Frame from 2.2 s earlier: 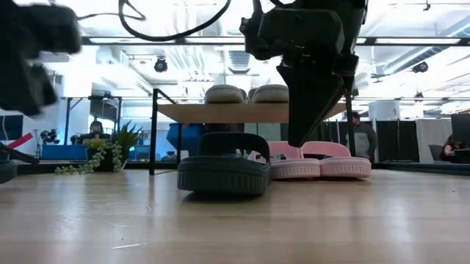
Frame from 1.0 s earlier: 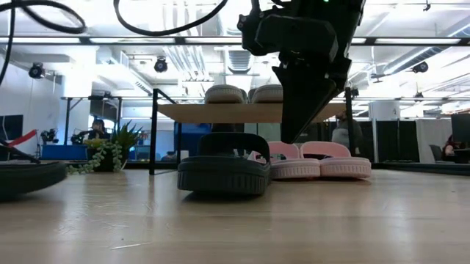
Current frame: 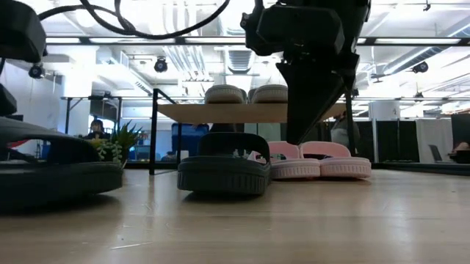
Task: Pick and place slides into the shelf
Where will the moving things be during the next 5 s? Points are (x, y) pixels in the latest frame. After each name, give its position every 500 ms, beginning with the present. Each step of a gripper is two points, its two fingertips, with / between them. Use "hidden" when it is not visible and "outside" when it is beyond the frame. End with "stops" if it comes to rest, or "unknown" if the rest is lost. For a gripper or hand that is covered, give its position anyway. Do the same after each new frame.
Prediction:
black slide sandal: (35, 166) (54, 164) (68, 164) (73, 164) (73, 164) (72, 164) (60, 153) (85, 170) stops
robot's left gripper: outside (23, 159)/(15, 154) outside outside outside outside outside (50, 165)/(47, 163) (3, 162)/outside outside outside
robot's right gripper: (294, 143)/(294, 143) (294, 142)/(294, 142) (301, 143)/(301, 143) (244, 126)/(244, 127) (113, 147)/(114, 148) (77, 157)/(78, 158) (134, 150)/(135, 150) (224, 138)/(224, 138) (299, 145)/(300, 145) (272, 181)/(273, 181) (246, 207)/(247, 207)

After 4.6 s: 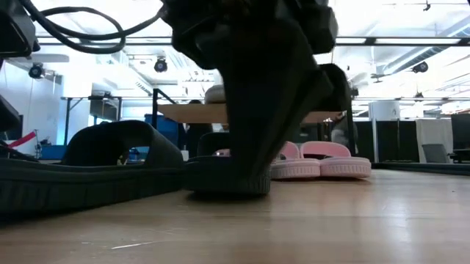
black slide sandal: (87, 171) (87, 171) (87, 171) (92, 170) (121, 164) (159, 165) stops
robot's left gripper: outside outside outside outside (38, 189)/(29, 181) (134, 196)/(135, 193) (76, 146)/(75, 140) (31, 104)/(29, 98) (57, 121)/(60, 118) (43, 125)/(46, 123) (41, 126)/(44, 124)
robot's right gripper: (248, 179)/(248, 179) (242, 202)/(243, 202) (241, 180)/(241, 180) (241, 108)/(242, 109) (293, 76)/(294, 76) (303, 66)/(304, 67) (293, 109)/(293, 109) (263, 147)/(263, 146) (224, 164)/(224, 164) (154, 151)/(155, 152) (165, 178)/(166, 178)

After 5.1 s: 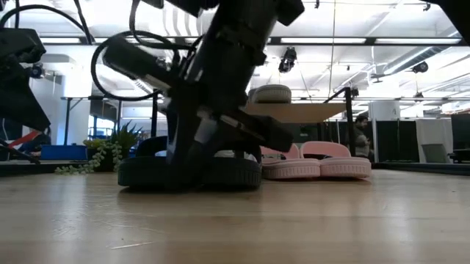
black slide sandal: (159, 164) (163, 159) (172, 161) (172, 161) (173, 161) (173, 161) (173, 161) (175, 160) (180, 161) stops
robot's right gripper: (170, 185)/(171, 185) (165, 168)/(166, 169) (175, 168)/(175, 168) (186, 144)/(186, 144) (239, 181)/(240, 181) (212, 171)/(213, 171) (177, 170)/(178, 170) (173, 172)/(173, 172) (178, 166)/(179, 166) (188, 165)/(189, 165) (220, 171)/(220, 171)

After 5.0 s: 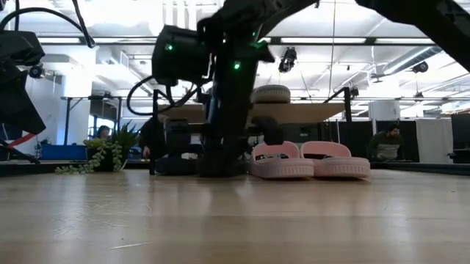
pink slide sandal: (281, 161) (281, 161) (281, 161) (281, 161) (281, 161) (273, 161) (267, 160) stops
pink slide sandal: (332, 161) (332, 161) (332, 161) (332, 161) (332, 161) (332, 161) (332, 161) (332, 161) (326, 160) (313, 160) (312, 160)
robot's right gripper: (220, 171)/(220, 171) (214, 169)/(214, 169) (291, 168)/(291, 168) (307, 176)/(307, 176) (304, 174)/(304, 174) (289, 174)/(290, 174) (275, 166)/(275, 166) (281, 162)/(281, 162) (361, 173)/(362, 173) (335, 174)/(335, 173) (322, 167)/(323, 167)

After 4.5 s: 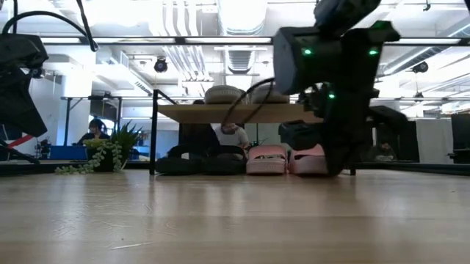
robot's left gripper: (39, 132)/(42, 130) (39, 132)/(42, 130) (39, 132)/(41, 130) (67, 107)/(69, 103) outside outside outside (123, 44)/(121, 39) (119, 36)/(118, 31) (122, 35)/(121, 31) (117, 63)/(115, 60)
robot's right gripper: (335, 174)/(335, 173) (322, 167)/(323, 167) (316, 170)/(316, 170) (261, 61)/(261, 62) outside outside outside outside (370, 3)/(370, 3) (388, 34)/(388, 34) (381, 63)/(381, 64)

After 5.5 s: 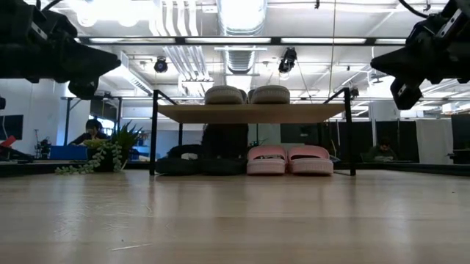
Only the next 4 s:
robot's right gripper: (372, 66)/(371, 66) (368, 73)/(368, 74) stops

